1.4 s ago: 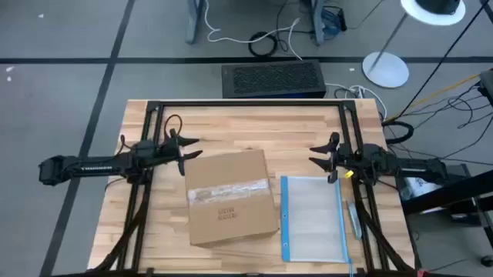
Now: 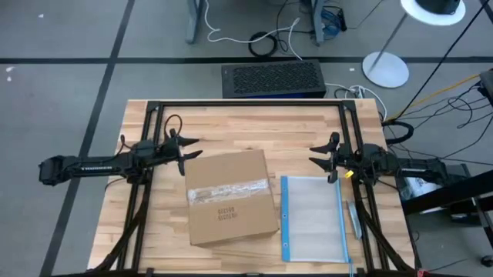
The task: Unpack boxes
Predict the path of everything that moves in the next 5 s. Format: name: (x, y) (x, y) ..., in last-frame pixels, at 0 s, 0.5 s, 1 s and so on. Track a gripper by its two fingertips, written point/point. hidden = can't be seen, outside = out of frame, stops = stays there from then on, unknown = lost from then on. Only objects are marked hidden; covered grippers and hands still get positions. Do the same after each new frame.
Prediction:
robot's right gripper: (309, 157)/(309, 149) (309, 157)/(309, 149) (309, 157)/(309, 149) (309, 157)/(309, 149) (309, 157)/(309, 149) (309, 157)/(309, 149) (309, 157)/(309, 149) (309, 157)/(309, 149) (359, 132)/(357, 122) (304, 124)/(303, 111) (319, 164)/(320, 155)

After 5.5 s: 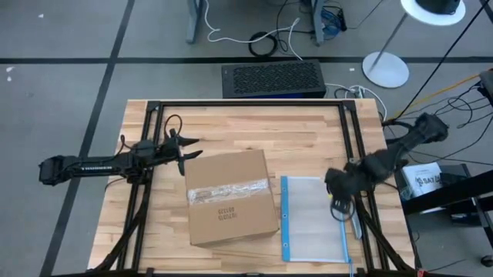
blue-edged zipper pouch: (313, 219) (313, 219) (313, 219) (312, 219) (308, 219) (305, 219) (302, 213) (300, 188) (302, 164) stops
light blue utility knife: (354, 220) (354, 220) hidden hidden hidden hidden hidden hidden (339, 213) (339, 213) hidden
robot's right gripper: (336, 201)/(339, 194) (350, 219)/(356, 213) (348, 222)/(354, 216) (347, 222)/(353, 216) (332, 215)/(338, 210) (332, 217)/(337, 212) (311, 230)/(313, 222) (309, 190)/(314, 183) (318, 195)/(323, 189) (341, 214)/(349, 210) (333, 218)/(344, 215)

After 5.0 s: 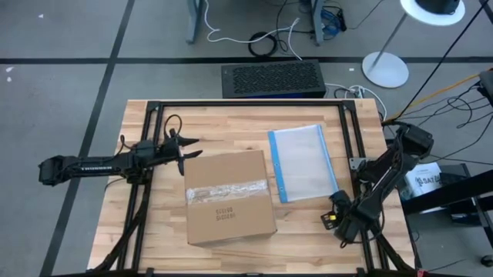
taped cardboard box: (229, 199) (229, 199) (229, 199) (229, 199) (229, 199) (229, 199) (228, 204) (217, 205) (210, 203) (206, 185) (206, 153)
blue-edged zipper pouch: (302, 164) (294, 159) (294, 159) (294, 159) (294, 159) (294, 157) (291, 149) stops
light blue utility knife: hidden (334, 208) (334, 208) (334, 208) (334, 208) (334, 206) (332, 200) (329, 206) (328, 204) stops
robot's left gripper: (201, 142)/(204, 152) (201, 142)/(204, 152) (201, 142)/(204, 152) (201, 141)/(204, 152) (201, 141)/(203, 148) (195, 144)/(194, 155) (191, 193)/(187, 203) (178, 173)/(178, 184) (196, 216)/(191, 228) (212, 204)/(210, 216) (209, 154)/(210, 166)
robot's right gripper: (333, 218)/(344, 215) (335, 218)/(341, 216) (335, 218)/(341, 216) (335, 219)/(340, 216) (334, 219)/(340, 216) (334, 218)/(340, 216) (331, 208)/(336, 205) (328, 214)/(333, 210) (326, 211)/(331, 207) stops

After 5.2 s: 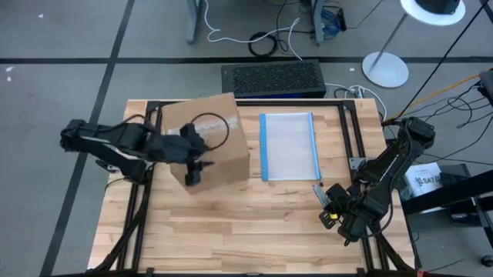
light blue utility knife: (325, 201) (321, 202) (317, 204) (315, 207) (301, 219) (287, 208) (278, 203) (275, 202) stops
robot's left gripper: (213, 152)/(214, 165) (224, 210)/(223, 223) (221, 189)/(222, 201) (241, 207)/(241, 219) (259, 202)/(259, 213) (264, 199)/(264, 206) (264, 195)/(266, 202) (262, 201)/(264, 208) (262, 202)/(263, 210) stops
robot's right gripper: (324, 209)/(329, 205) (321, 210)/(325, 205) (316, 212)/(320, 207) (318, 217)/(321, 211) (305, 222)/(305, 215) (293, 206)/(292, 200) (283, 201)/(282, 195) (278, 198)/(278, 192) (275, 196)/(275, 190) (275, 198)/(274, 192) (280, 199)/(280, 191)

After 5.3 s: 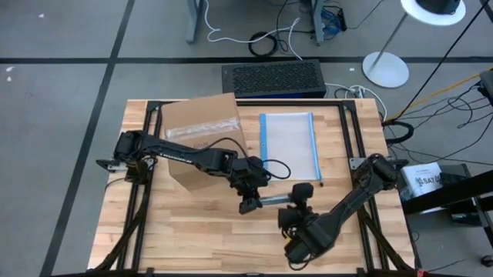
light blue utility knife: (277, 199) (278, 198) (283, 186) (287, 178) (290, 174) (286, 166) (274, 154) (265, 148) (256, 141) (260, 143) (273, 150)
robot's left gripper: (260, 205)/(260, 208) (263, 201)/(263, 205) (267, 188)/(267, 192) (271, 183)/(271, 187) (280, 179)/(279, 183) (273, 170)/(272, 174) (260, 162)/(259, 166) (238, 145)/(238, 150) (237, 148)/(237, 152) (257, 154)/(257, 158) (264, 157)/(264, 161)
robot's right gripper: (288, 204)/(290, 194) (302, 207)/(306, 194) (317, 211)/(323, 200) (309, 184)/(315, 173) (306, 180)/(311, 171) (299, 168)/(305, 159) (271, 163)/(274, 154) (248, 158)/(251, 149) (265, 140)/(266, 130) (292, 139)/(291, 131) (291, 148)/(290, 140)

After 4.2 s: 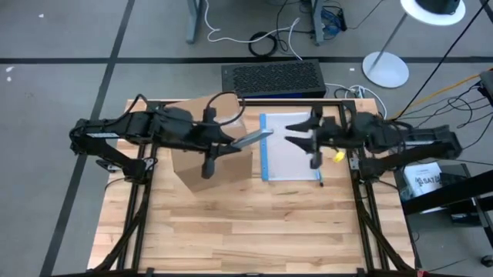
light blue utility knife: (252, 138) (265, 146) (278, 153) (285, 155) stops
robot's left gripper: (241, 145)/(241, 150) (263, 156)/(263, 161) (267, 159)/(267, 163) (271, 162)/(271, 166) (274, 161)/(274, 165) stops
robot's right gripper: (285, 138)/(285, 129) (291, 141)/(290, 133) (288, 160)/(287, 151) (286, 166)/(284, 153) (285, 165)/(283, 152) (281, 164)/(279, 152) (281, 163)/(279, 151) (279, 162)/(278, 153) (278, 161)/(277, 152) stops

